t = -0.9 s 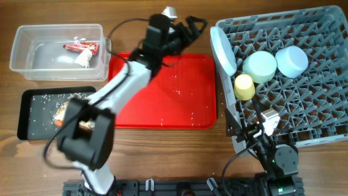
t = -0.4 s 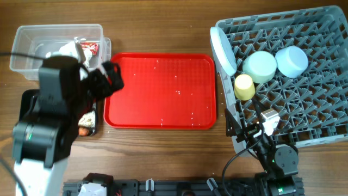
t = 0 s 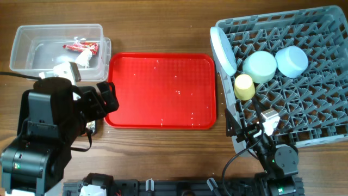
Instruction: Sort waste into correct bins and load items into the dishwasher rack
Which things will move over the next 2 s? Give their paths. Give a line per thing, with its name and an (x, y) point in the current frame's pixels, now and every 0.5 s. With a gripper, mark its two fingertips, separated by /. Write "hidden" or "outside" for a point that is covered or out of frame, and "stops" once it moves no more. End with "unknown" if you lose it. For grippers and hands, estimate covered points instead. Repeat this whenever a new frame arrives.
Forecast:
robot's left gripper: (80, 96)/(112, 85) (90, 94)/(119, 91) (102, 108)/(127, 107) stops

